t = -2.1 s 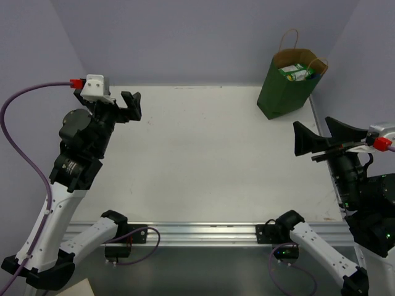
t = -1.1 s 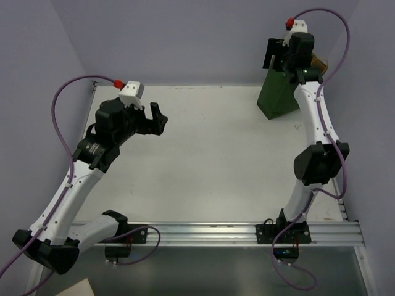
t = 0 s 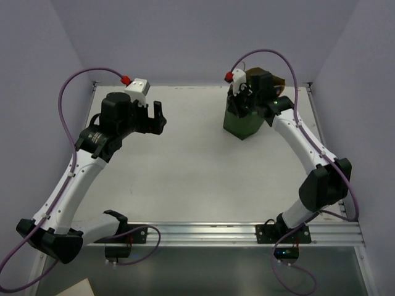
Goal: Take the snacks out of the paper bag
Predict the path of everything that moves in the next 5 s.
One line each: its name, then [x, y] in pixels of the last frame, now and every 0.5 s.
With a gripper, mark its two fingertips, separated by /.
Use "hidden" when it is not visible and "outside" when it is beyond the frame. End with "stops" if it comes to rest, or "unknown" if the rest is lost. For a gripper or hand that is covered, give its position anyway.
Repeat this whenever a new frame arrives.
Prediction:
green paper bag: [251, 102] [228, 121] [222, 125] [221, 125] [220, 125] [222, 125] [234, 127] [240, 133] [232, 137] stops
green and white snack pouch: hidden [222, 118] [221, 117] [220, 117] [220, 117] [221, 117] [230, 123] [236, 132] [229, 136] [225, 127] [160, 114]
robot's left gripper: [144, 116]/[166, 121] [144, 108]/[166, 113] [144, 105]/[166, 110] [142, 104]/[165, 109] [142, 104]/[165, 109] [143, 104]/[165, 109] [155, 96]/[176, 102] [206, 117]/[223, 119] [218, 130]/[232, 129] [221, 125]/[221, 125] [151, 112]/[151, 112]
robot's right gripper: [229, 109]/[229, 109] [224, 137]/[224, 137] [216, 126]/[229, 114] [234, 106]/[253, 106] [239, 123]/[248, 124] [240, 111]/[244, 112] [249, 103]/[249, 103] [249, 109]/[249, 109] [243, 112]/[243, 112] stops

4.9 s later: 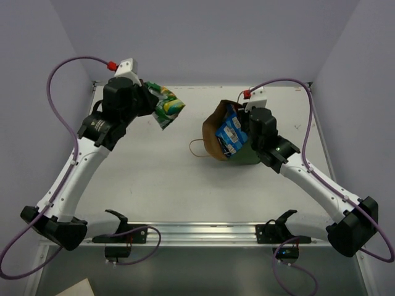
green and white snack pouch: [164, 104] [148, 139] stops
light blue snack bar: [236, 129] [236, 129] [236, 132] [236, 134] [234, 132] [215, 122] [174, 118] [181, 138] stops
small blue candy packet: [228, 139] [227, 139] [227, 142] [227, 144] [226, 145] [224, 147] [221, 150] [221, 151] [223, 152] stops
dark blue Burts crisp packet: [233, 120] [233, 121] [233, 123] hidden hidden [234, 125] stops
robot's left gripper: [159, 100]/[159, 100] [147, 131]/[161, 127] [212, 117]/[227, 117] [228, 131]/[240, 129] [236, 127]/[236, 127] [209, 110]/[209, 110] [170, 113]/[170, 113] [173, 123]/[191, 120] [209, 124]/[226, 125] [220, 145]/[235, 145] [212, 152]/[228, 152]
robot's right gripper: [246, 111]/[246, 111] [244, 112]/[244, 112] [245, 114]/[245, 114] [244, 115]/[244, 115] [243, 116]/[243, 116] [244, 116]/[245, 116] [245, 117]/[246, 117] stops

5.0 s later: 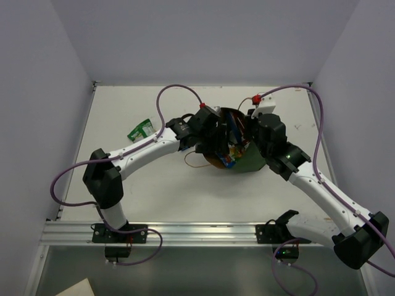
green paper bag: [235, 142] [235, 142] [236, 140] [236, 139] [235, 141] [237, 142] [238, 142] [242, 138] stops
small blue candy packet: [222, 154] [216, 150] [180, 148] [159, 177] stops
dark blue Burts crisp packet: [235, 128] [235, 127] [237, 126] [238, 125] [236, 128] hidden hidden [154, 60] [166, 93] [188, 87] [189, 86]
robot's left gripper: [212, 152]/[228, 152] [223, 146]/[223, 146] [167, 115]/[167, 115] [154, 178]/[168, 175] [192, 108]/[210, 107] [229, 138]/[243, 139] [237, 133]/[237, 133] [189, 79]/[189, 79] [174, 83]/[174, 83] [170, 110]/[186, 106] [220, 118]/[235, 121]

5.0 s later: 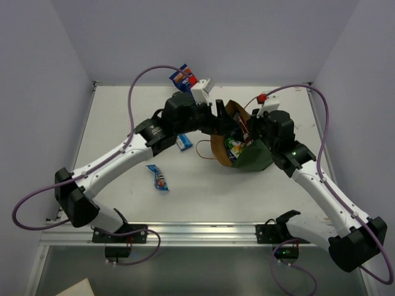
green and yellow Fox's candy pouch: [237, 148] [237, 149] [238, 148] [239, 148] [239, 148] [240, 148] [240, 147] [240, 148] [231, 143] [199, 126] [182, 129]
robot's left gripper: [223, 122]/[238, 124] [221, 147]/[235, 147] [224, 148]/[233, 147] [230, 143]/[234, 142] [230, 143]/[230, 143] [200, 120]/[200, 120] [223, 148]/[235, 146] [228, 145]/[239, 142] [234, 143]/[234, 143] [208, 123]/[208, 123] [173, 116]/[173, 116]
robot's right gripper: [247, 121]/[248, 121] [245, 123]/[245, 123] [244, 126]/[244, 126] [243, 127]/[243, 127] [243, 127]/[243, 127] [246, 126]/[246, 126] [244, 127]/[244, 127] [241, 129]/[241, 129] [239, 131]/[239, 131] [245, 127]/[245, 127] [250, 128]/[250, 128]

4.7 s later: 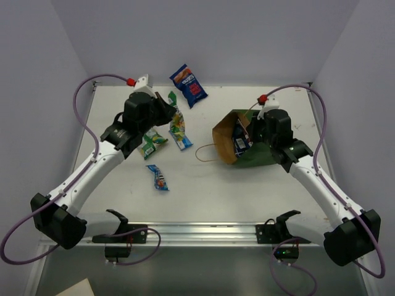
green paper bag: [245, 139] [248, 141] [251, 142] [251, 142] [250, 143] [251, 143] [255, 141] [263, 140] [260, 141] [256, 143] [254, 145]
green and yellow Fox's candy pouch: [177, 117] [187, 140] [197, 164] [202, 173] stops
blue and white crisp packet: [243, 140] [245, 142] [247, 143] [246, 143] [245, 143] [237, 140] [211, 124] [200, 124] [208, 131] hidden [214, 136]
red Doritos bag: hidden hidden hidden [251, 141] [251, 141] [250, 141] [249, 141] [249, 143] [247, 145] [245, 148] [243, 148]
robot's left gripper: [176, 110]/[176, 110] [186, 127]/[186, 127] [180, 153]/[195, 148] [223, 140]/[237, 139] [231, 150]/[244, 149] [236, 147]/[236, 147] [204, 107]/[204, 107] [194, 108]/[194, 108] [188, 119]/[204, 117] [227, 139]/[242, 140] [228, 145]/[241, 144]
robot's right gripper: [247, 128]/[248, 127] [254, 130]/[255, 130] [254, 131]/[254, 131] [252, 130]/[252, 130] [248, 131]/[248, 131] [248, 131]/[248, 131] [253, 130]/[254, 129] [254, 133]/[254, 133] [253, 133]/[253, 133] [247, 132]/[247, 132] [244, 136]/[244, 136]

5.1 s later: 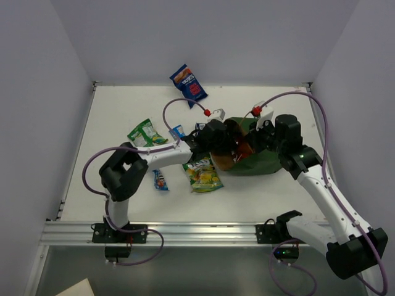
green paper bag: [254, 146] [259, 145] [264, 144] [263, 145] [263, 145] [258, 145] [259, 145] [257, 146] [256, 147] [254, 146] [262, 143]
dark blue Burts crisp packet: [189, 86] [189, 86] [189, 86] [189, 86] [192, 92] [195, 93] stops
red Doritos bag: [243, 148] [206, 130] [168, 111] [164, 93] [168, 96] [163, 104] stops
navy and white crisp packet: hidden hidden [255, 138] [254, 139] [253, 140] [250, 140] [248, 141] hidden hidden [244, 147] [225, 136]
robot's left gripper: [232, 145]/[236, 145] [227, 133]/[227, 133] [156, 98]/[156, 98] [149, 79]/[149, 79] [159, 93]/[160, 92] [147, 97]/[164, 90] [211, 137]/[228, 141] [223, 141]/[239, 146] [229, 138]/[242, 141] [238, 147]/[238, 147] [223, 134]/[223, 134]
robot's right gripper: [244, 137]/[244, 137] [246, 137]/[246, 137] [256, 135]/[256, 135] [255, 136]/[255, 136] [253, 137]/[253, 137] [252, 136]/[252, 136] [249, 136]/[249, 136] [244, 135]/[244, 135] [241, 137]/[241, 137] [241, 137]/[241, 136] [250, 135]/[250, 134]

